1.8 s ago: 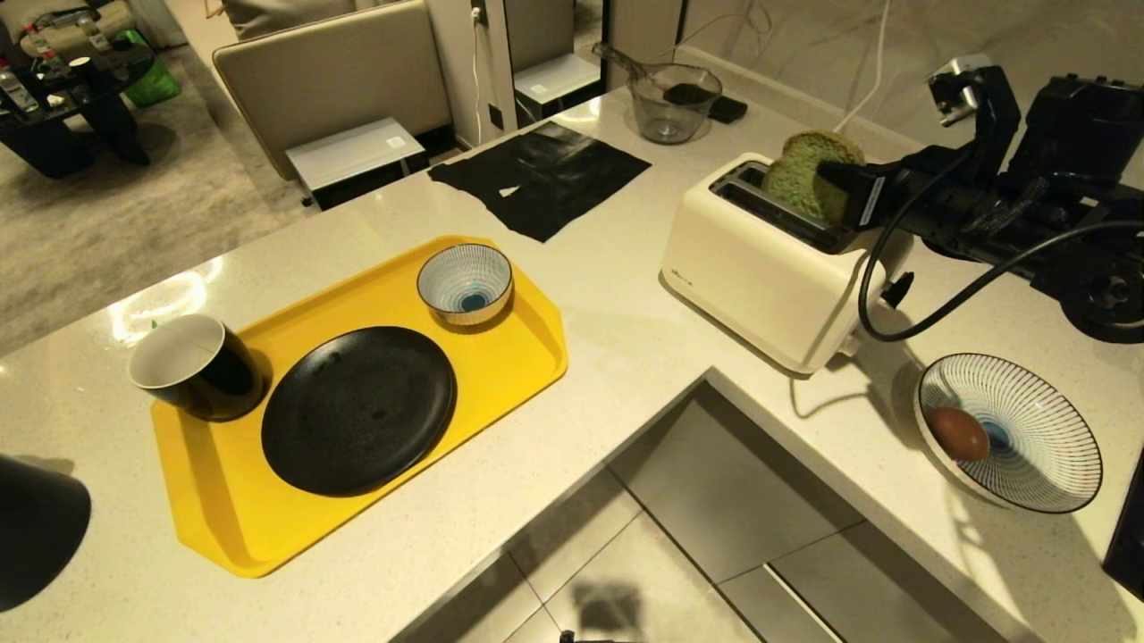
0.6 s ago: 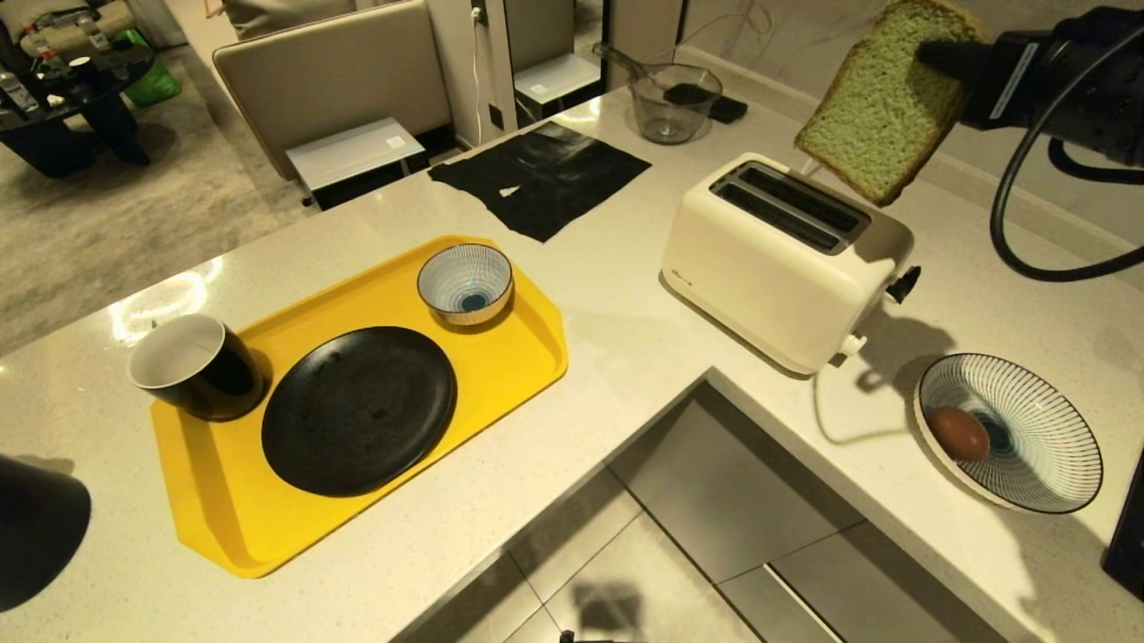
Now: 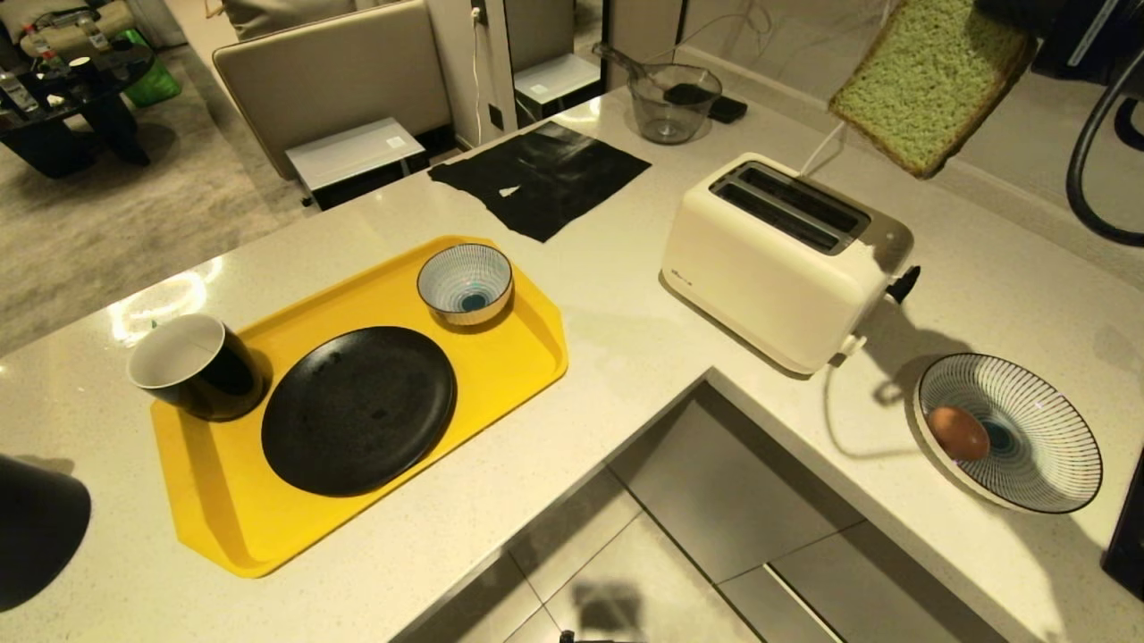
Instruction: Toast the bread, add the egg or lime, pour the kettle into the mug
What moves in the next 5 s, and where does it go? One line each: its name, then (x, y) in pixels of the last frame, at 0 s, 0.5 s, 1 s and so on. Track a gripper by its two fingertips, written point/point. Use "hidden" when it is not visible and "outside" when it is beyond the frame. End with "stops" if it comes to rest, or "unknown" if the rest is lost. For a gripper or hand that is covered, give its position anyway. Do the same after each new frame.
green bread slice: (933, 71) (939, 70) (946, 68) (953, 68) (956, 62) (980, 71) (1003, 79) (1009, 82) (1015, 86) (1024, 86) (1015, 90)

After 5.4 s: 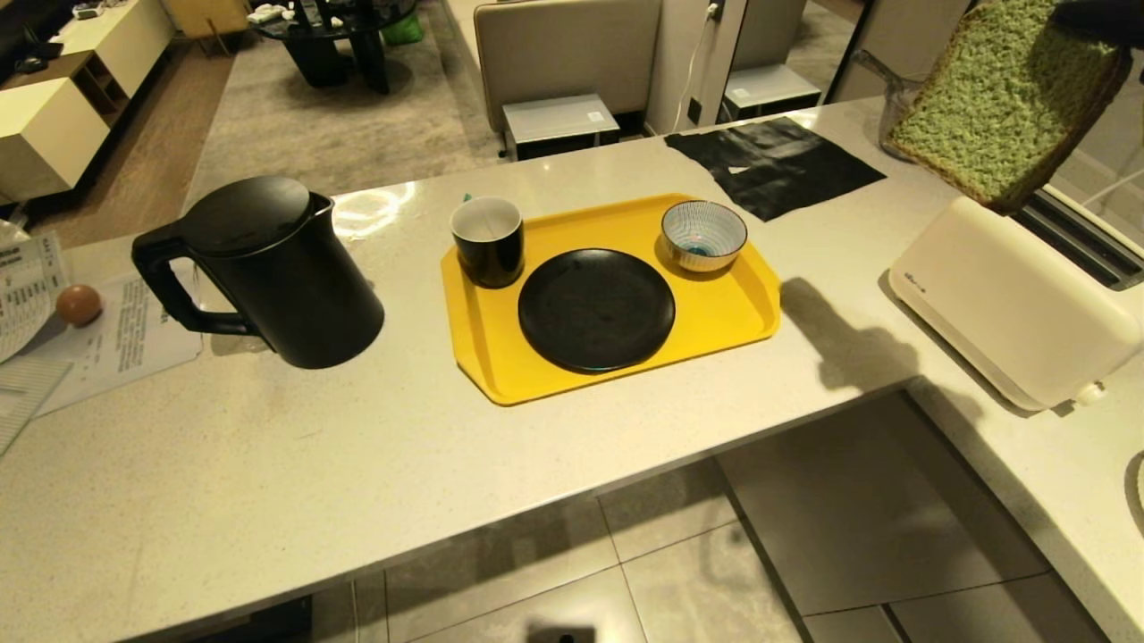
green bread slice: (1008, 98) (910, 169) (839, 202) (804, 242) (747, 307) (675, 328) (620, 343) (592, 340) (577, 335) (591, 331) (604, 327)
robot's right gripper: (1055, 8)/(1061, 9) (948, 103)/(954, 104) (863, 144)/(869, 147) (832, 193)/(836, 197) (786, 268)/(790, 272) (706, 287)/(710, 291) (644, 307)/(648, 311) (609, 313)/(613, 316) (597, 288)/(600, 292) (625, 290)/(629, 293) (635, 292)/(639, 296)

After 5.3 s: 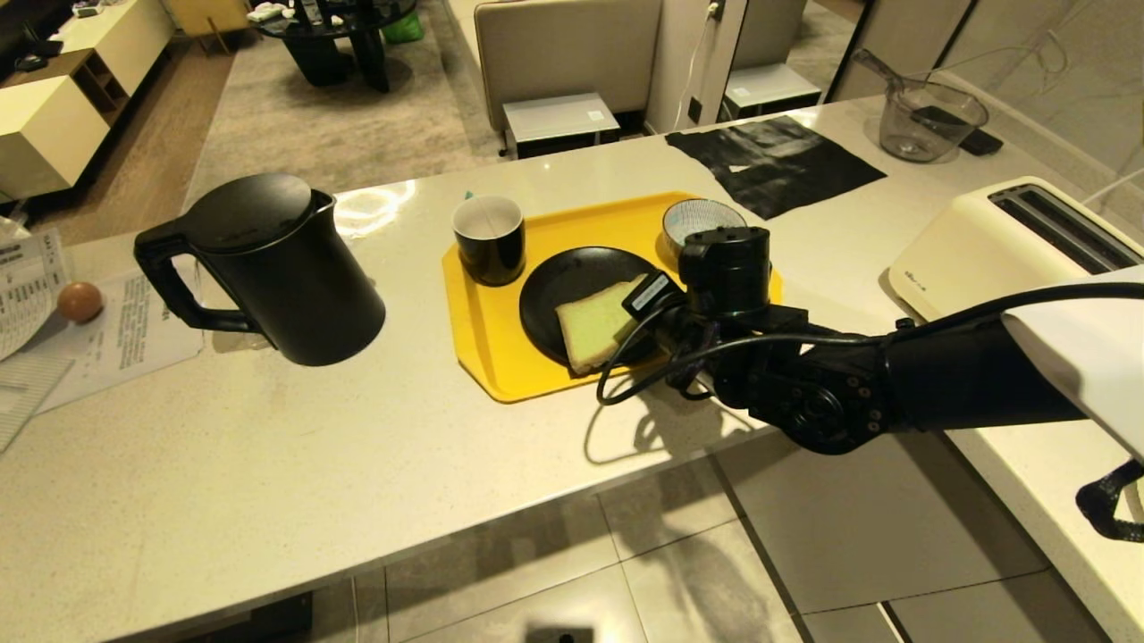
robot's right gripper: (643, 294)/(646, 297) (652, 295)/(661, 304) (642, 272)/(681, 310) (648, 273)/(702, 320) (688, 235)/(754, 286) (843, 159)/(892, 192) (946, 149)/(947, 149) (997, 178)/(999, 179) (1004, 207)/(1006, 207) (1018, 231)/(1019, 231) outside

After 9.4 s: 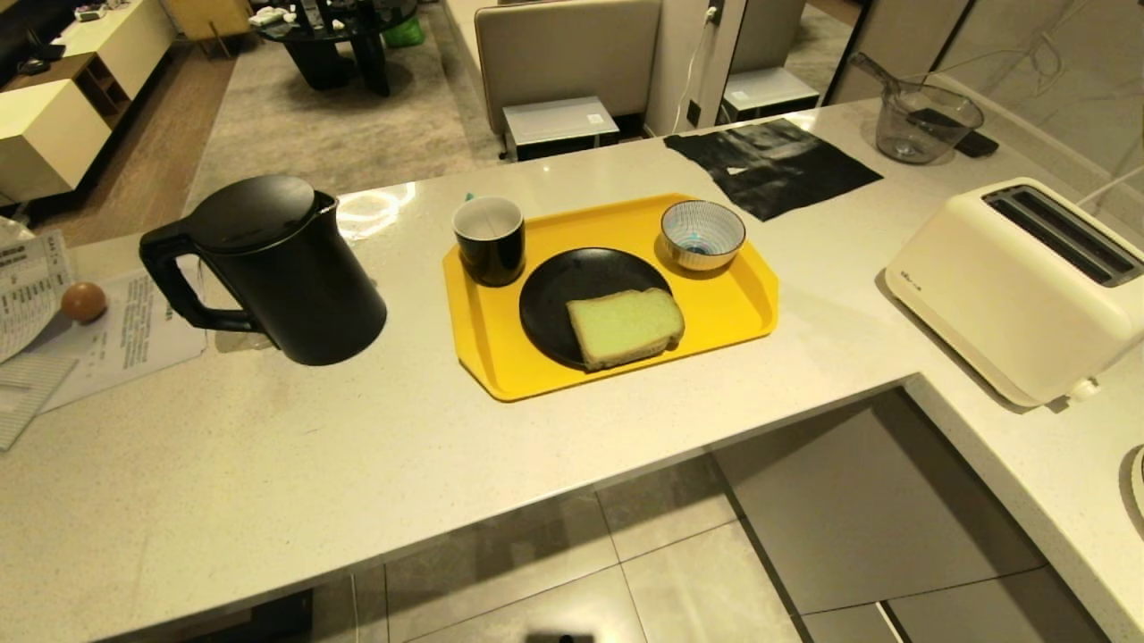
green bread slice: (626, 329) (626, 329) (626, 329) (626, 329) (626, 329) (626, 327) (623, 301) (620, 293) (545, 298) (377, 332) (318, 352)

